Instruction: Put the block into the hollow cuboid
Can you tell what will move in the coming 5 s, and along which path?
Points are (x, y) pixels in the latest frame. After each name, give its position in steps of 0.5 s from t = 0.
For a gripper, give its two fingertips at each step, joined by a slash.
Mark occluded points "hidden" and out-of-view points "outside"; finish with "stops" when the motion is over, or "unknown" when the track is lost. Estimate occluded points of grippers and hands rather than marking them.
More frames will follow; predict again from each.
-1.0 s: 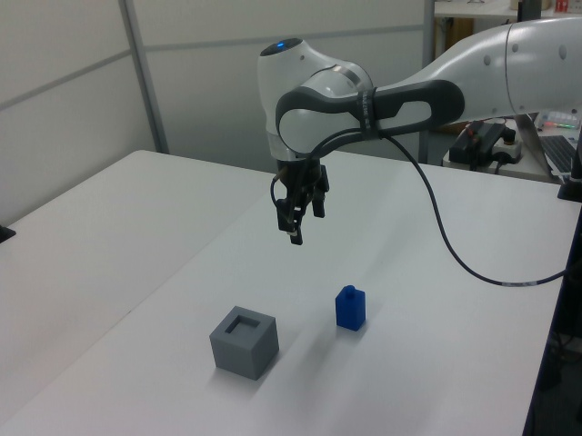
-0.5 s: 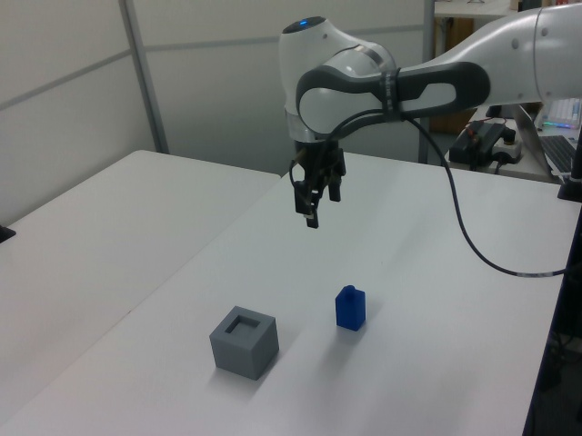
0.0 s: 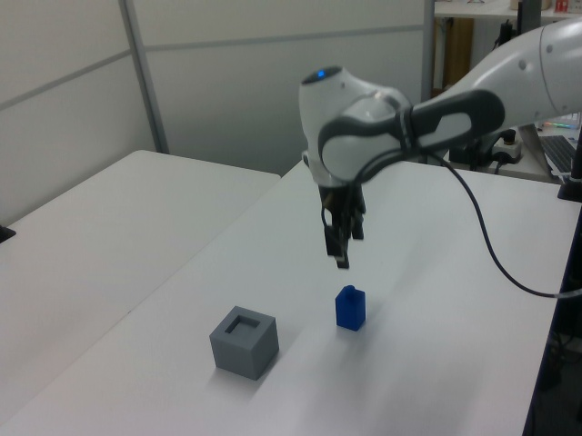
blue block with knob: (350, 308) (350, 308) (350, 306) (332, 286) (294, 263) (254, 270) (234, 293) (238, 311) (242, 315) stops
gripper: (358, 239)/(344, 265) (362, 272)/(349, 300) (363, 289)/(355, 313) (350, 281)/(344, 296) (310, 247)/(299, 259) (265, 258)/(250, 269) (249, 281)/(234, 294) (255, 301)/(240, 314) (258, 303)/(243, 316) (260, 304)/(245, 318) (265, 293)/(239, 317)

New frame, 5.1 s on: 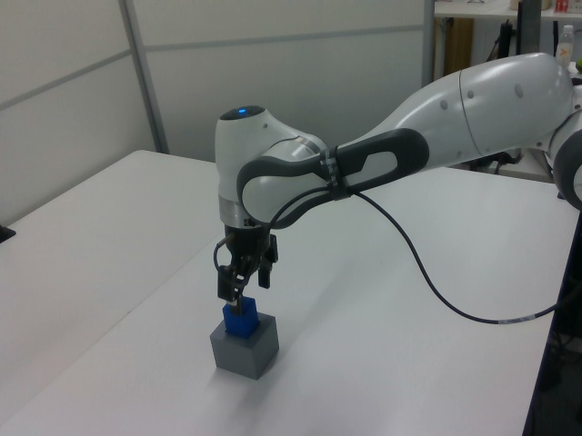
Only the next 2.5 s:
gripper: (263, 288)/(236, 313) (290, 267)/(269, 297) (311, 240)/(289, 266) (311, 235)/(289, 260) stops

